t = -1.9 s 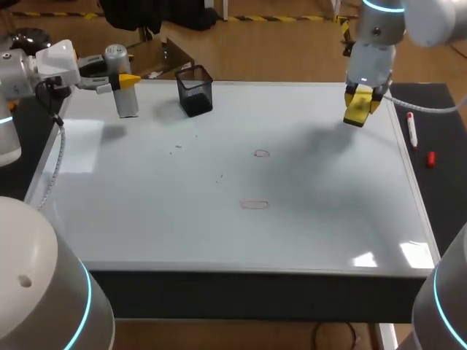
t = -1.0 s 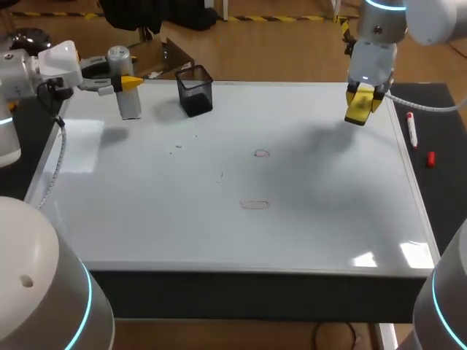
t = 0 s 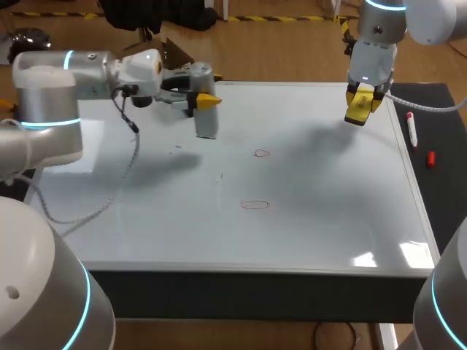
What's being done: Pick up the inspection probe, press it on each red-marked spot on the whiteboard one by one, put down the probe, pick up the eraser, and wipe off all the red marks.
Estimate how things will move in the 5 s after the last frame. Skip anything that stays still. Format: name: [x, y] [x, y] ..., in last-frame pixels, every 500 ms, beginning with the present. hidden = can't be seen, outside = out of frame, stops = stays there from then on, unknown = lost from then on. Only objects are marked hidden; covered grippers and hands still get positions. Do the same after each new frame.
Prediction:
silver cylindrical inspection probe: [204, 101] [247, 110] [264, 117] [265, 123] [264, 116] [263, 109] [228, 85] [177, 76] [146, 78] [116, 81] [110, 81]
robot's left gripper: [215, 86] [259, 97] [277, 105] [277, 111] [276, 111] [275, 96] [238, 71] [188, 61] [144, 64] [119, 68] [119, 67]

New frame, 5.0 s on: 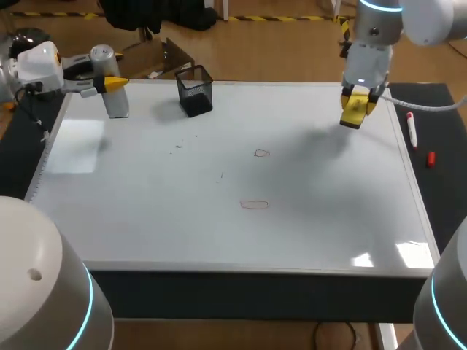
yellow whiteboard eraser: [355, 109] [325, 128] [285, 147] [258, 155] [254, 155] [260, 157] [266, 154] [272, 151] [273, 149] [269, 149] [265, 149]
robot's right gripper: [360, 107] [329, 125] [288, 144] [259, 152] [253, 152] [259, 154] [274, 155] [285, 156] [270, 145] [252, 149] [261, 149]

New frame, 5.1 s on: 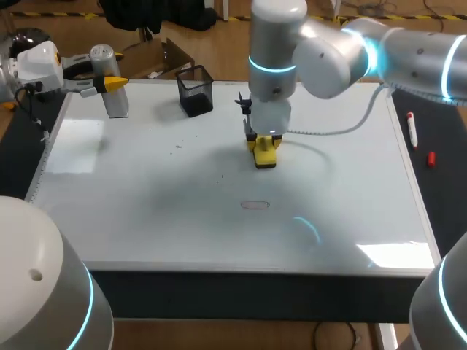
silver cylindrical inspection probe: [110, 81] [110, 81] [110, 81] [110, 81] [110, 81] [110, 81] [110, 81] [128, 93] [158, 113] [191, 133] [232, 155]
yellow whiteboard eraser: [264, 149] [276, 147] [287, 144] [313, 131] [342, 117] [357, 106] [359, 102] stops
robot's left gripper: [119, 67] [119, 67] [119, 67] [119, 67] [119, 67] [119, 67] [119, 67] [119, 67] [145, 87] [198, 119] [244, 143]
robot's right gripper: [264, 148] [276, 145] [287, 142] [311, 132] [341, 116] [357, 105] stops

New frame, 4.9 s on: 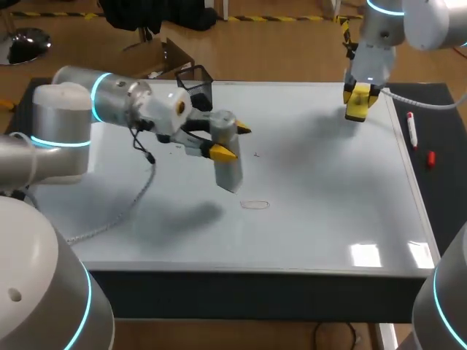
silver cylindrical inspection probe: [226, 151] [255, 169] [256, 173] [257, 176] [254, 169] [250, 162] [207, 129] [155, 104] [139, 99] [132, 97] [126, 96]
yellow whiteboard eraser: [359, 101] [359, 101] [359, 101] [359, 101] [359, 101] [359, 101] [359, 101] [359, 101] [352, 108] [343, 115] [330, 125]
robot's left gripper: [235, 137] [268, 159] [270, 165] [270, 168] [269, 169] [265, 158] [225, 120] [167, 92] [135, 83] stops
robot's right gripper: [359, 102] [359, 102] [359, 102] [359, 102] [359, 102] [359, 102] [359, 102] [359, 102] [359, 102] [358, 103] [333, 123]

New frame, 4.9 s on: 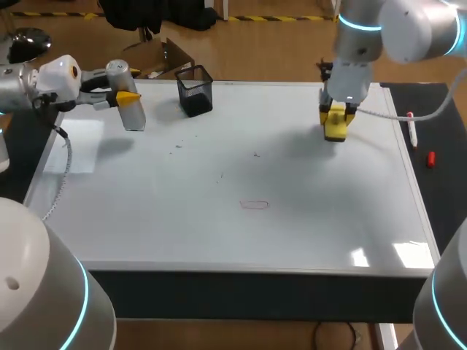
yellow whiteboard eraser: [336, 122] [306, 139] [267, 162] [261, 168] [256, 174] [251, 183] [248, 194] [245, 205] [254, 209] [272, 209] [282, 207]
robot's right gripper: [337, 121] [309, 136] [269, 158] [254, 174] [256, 171] [242, 186] [236, 203] [240, 208] [251, 206] [272, 207] [284, 207]

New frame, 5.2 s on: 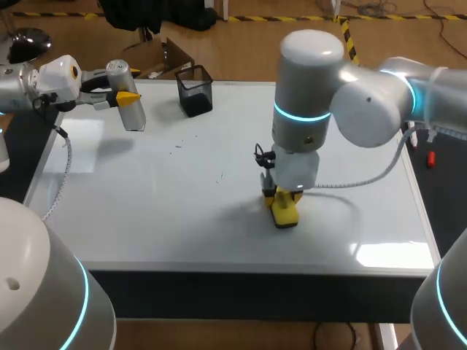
yellow whiteboard eraser: [283, 206] [304, 194] [325, 182] [332, 172] [333, 168] [325, 156] [306, 136] [294, 122] [286, 114] [284, 110] [272, 101]
robot's right gripper: [282, 204] [298, 191] [322, 183] [332, 170] [333, 170] [328, 155] [306, 135] [292, 118] [286, 113] [284, 108] [271, 99]

